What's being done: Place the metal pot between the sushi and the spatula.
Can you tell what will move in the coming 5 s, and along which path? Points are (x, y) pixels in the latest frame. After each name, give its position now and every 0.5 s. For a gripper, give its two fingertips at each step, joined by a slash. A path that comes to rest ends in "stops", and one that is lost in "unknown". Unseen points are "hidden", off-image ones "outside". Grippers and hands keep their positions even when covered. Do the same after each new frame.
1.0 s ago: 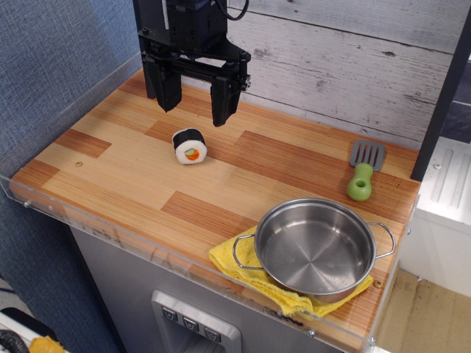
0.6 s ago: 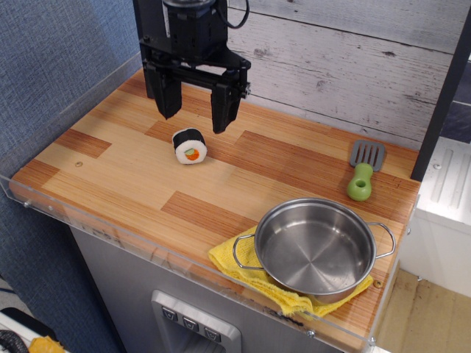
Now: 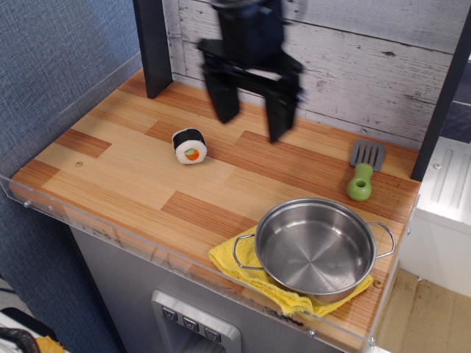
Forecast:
metal pot: (314, 250) (314, 250) (314, 250) (313, 245) (320, 247) (335, 204) (312, 152) (299, 142) (269, 131) (270, 139) (270, 136)
black robot gripper: (224, 122)/(274, 142) (267, 175)/(302, 203) (256, 199)/(286, 228) (267, 216)/(279, 225) (273, 218)/(283, 227) (284, 184)/(293, 190) (265, 142)/(274, 146) (254, 131)/(262, 134) (226, 118)/(235, 122) (227, 135)/(236, 139) (226, 129)/(243, 136)

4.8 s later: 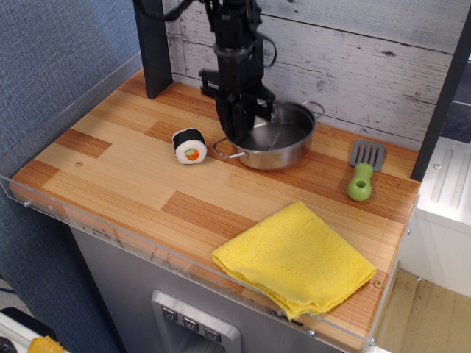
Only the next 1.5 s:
black robot gripper: (227, 138)/(237, 143) (223, 116)/(252, 125) (216, 90)/(259, 104) (215, 76)/(263, 93)

